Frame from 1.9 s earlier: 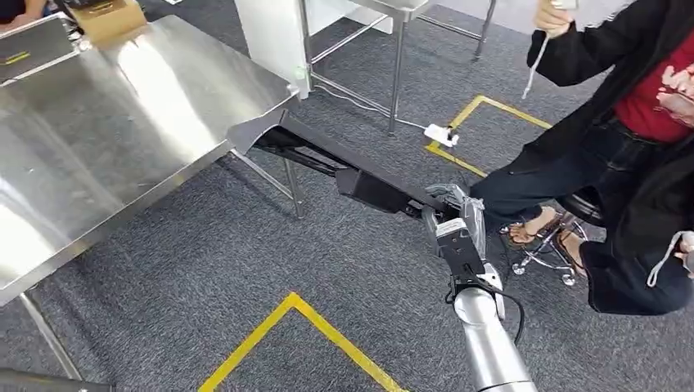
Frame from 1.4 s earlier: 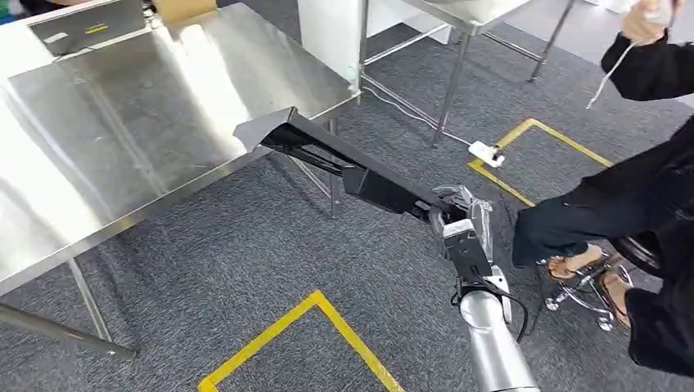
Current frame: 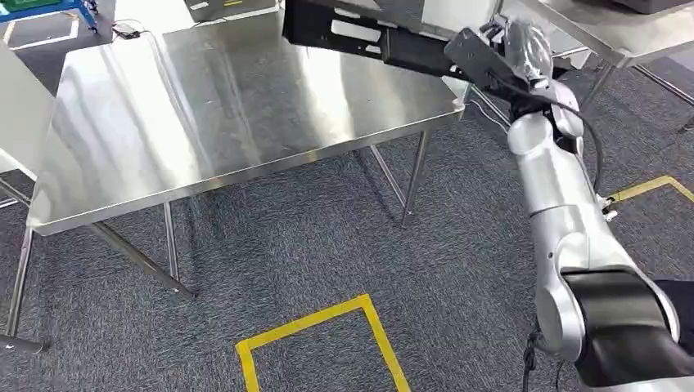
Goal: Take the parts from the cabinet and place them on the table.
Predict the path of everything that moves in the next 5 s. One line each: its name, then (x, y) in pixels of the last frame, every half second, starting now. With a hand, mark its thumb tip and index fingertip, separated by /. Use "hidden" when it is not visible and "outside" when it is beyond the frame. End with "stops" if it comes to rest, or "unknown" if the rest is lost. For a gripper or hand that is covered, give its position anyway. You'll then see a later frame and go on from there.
black plastic license plate holder: (407, 45) (384, 15) (361, 13) (354, 32) (359, 47) (364, 47) (358, 50) (359, 53) (362, 57) (367, 65) (385, 147)
right robot hand: (477, 52)/(483, 30) outside outside (416, 22)/(419, 4) (416, 31)/(419, 9) (420, 30)/(422, 9) (413, 33)/(416, 12) (414, 36)/(417, 15) (417, 40)/(419, 19) (422, 53)/(424, 32) (421, 149)/(423, 131)

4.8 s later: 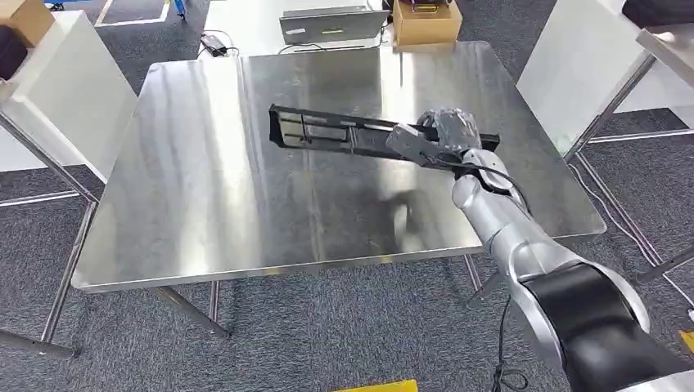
black plastic license plate holder: (382, 136) (390, 162) (393, 177) (391, 166) (389, 168) (388, 183) (391, 185) (389, 186) (380, 189) (389, 192) (385, 183)
right robot hand: (420, 139)/(422, 120) (423, 165)/(425, 147) (427, 185)/(439, 157) (443, 164)/(461, 119) (453, 151)/(474, 96) outside outside (462, 213)/(486, 158) (465, 216)/(488, 159) (467, 221)/(489, 162) (479, 243)/(500, 179)

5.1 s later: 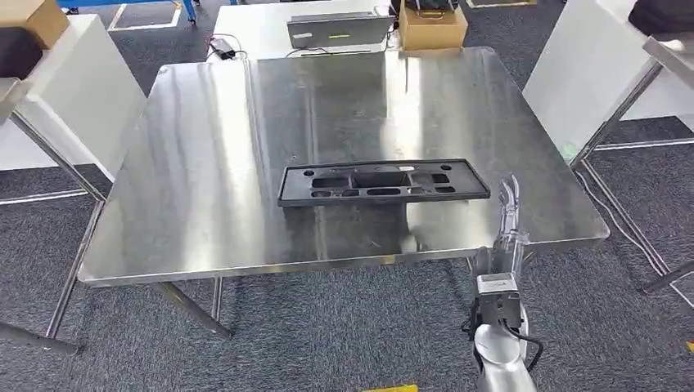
black plastic license plate holder: (383, 181) (384, 160) (385, 141) (385, 119) (386, 96) (386, 74) (382, 61) (377, 48) (358, 40) (354, 20) (346, 13)
human hand on the left: outside outside outside outside outside outside outside (692, 276)/(680, 272) (672, 243)/(651, 237) (647, 215)/(627, 208) (623, 193)/(603, 186)

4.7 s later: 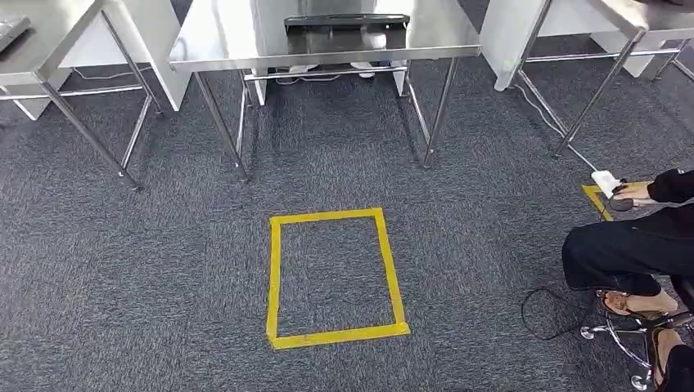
black plastic license plate holder: (347, 21) (346, 9) (343, 5) (348, 3) (366, 2) (402, 3) (457, 6) (521, 17) (575, 31) hidden hidden
human hand on the left: (633, 204)/(614, 197) (616, 185)/(596, 179) (609, 176)/(591, 171) (610, 175)/(593, 170) (626, 184)/(609, 178) (658, 205)/(641, 198) (686, 227)/(668, 220) outside outside outside outside

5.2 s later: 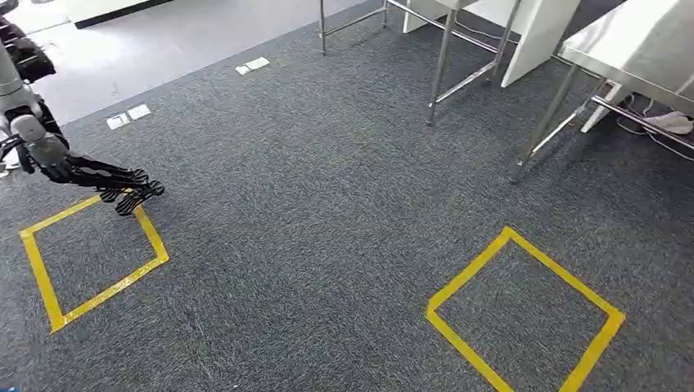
robot's left hand: outside outside outside outside outside outside outside outside outside (212, 390) outside

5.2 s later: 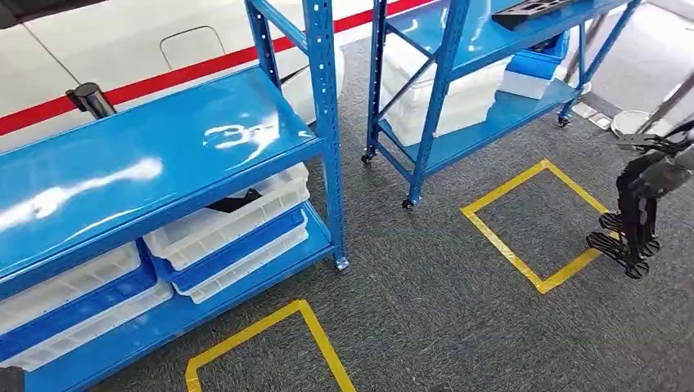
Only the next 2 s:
robot's left hand: outside (261, 387) (245, 386) (226, 380) (217, 389)

